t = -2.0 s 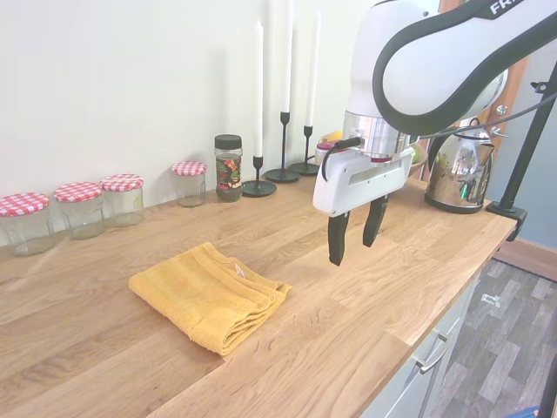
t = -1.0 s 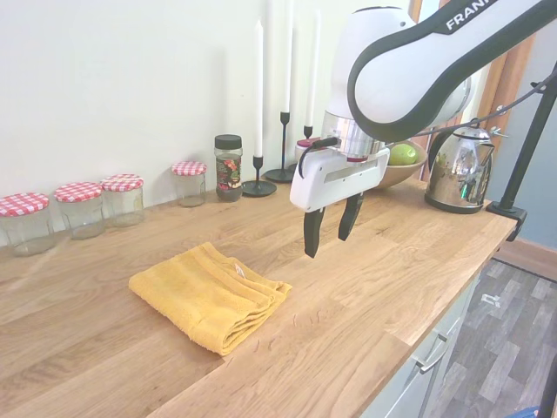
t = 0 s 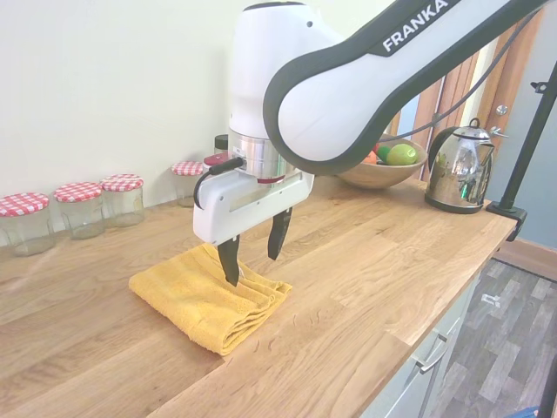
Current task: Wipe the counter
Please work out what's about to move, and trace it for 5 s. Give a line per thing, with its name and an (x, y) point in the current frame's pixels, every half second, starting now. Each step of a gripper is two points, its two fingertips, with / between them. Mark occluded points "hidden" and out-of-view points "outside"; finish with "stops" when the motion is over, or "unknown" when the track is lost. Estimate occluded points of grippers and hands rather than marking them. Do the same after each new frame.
robot gripper: (234, 286)/(273, 259) (216, 286)/(256, 259) (198, 286)/(240, 258) (184, 288)/(227, 260) (196, 281)/(221, 265) (208, 273)/(217, 268) (208, 273)/(215, 269) (209, 272)/(213, 269) (205, 274)/(215, 268) (196, 279)/(221, 264) (187, 285)/(228, 260)

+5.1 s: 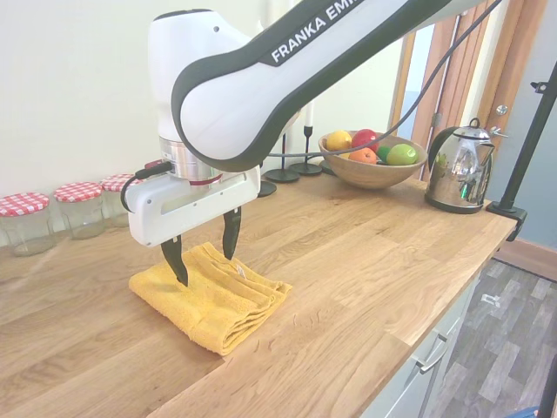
yellow folded towel: (210, 297) (210, 297) (210, 297) (210, 296) (214, 294) (216, 293) (225, 286) (246, 272) (294, 248) (330, 231) (333, 229)
robot gripper: (185, 286)/(229, 259) (187, 292)/(231, 266) (191, 298)/(233, 273) (192, 297)/(230, 273) (198, 294)/(221, 274) (203, 290)/(215, 277) (212, 283)/(221, 272) (233, 269)/(241, 259) (282, 245)/(291, 236) (318, 230)/(327, 221) (322, 228)/(331, 219)

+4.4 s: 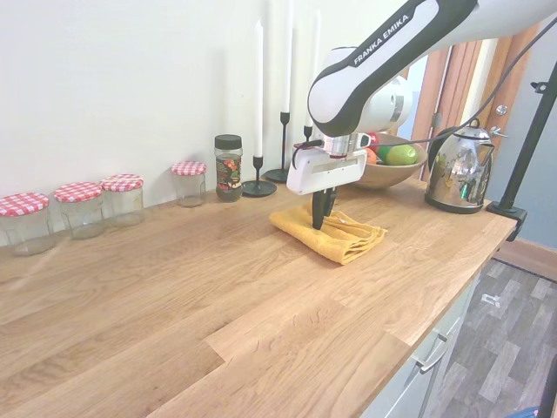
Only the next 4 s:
yellow folded towel: (329, 232) (333, 230) (336, 228) (323, 236) (283, 261) (243, 285) (225, 296) (212, 303) (202, 309)
robot gripper: (317, 230)/(326, 221) (321, 229)/(330, 220) (325, 227)/(334, 218) (311, 236)/(320, 226) (271, 259)/(279, 248) (230, 282)/(239, 271) (212, 292)/(222, 279) (199, 300)/(211, 284) (189, 306)/(203, 288)

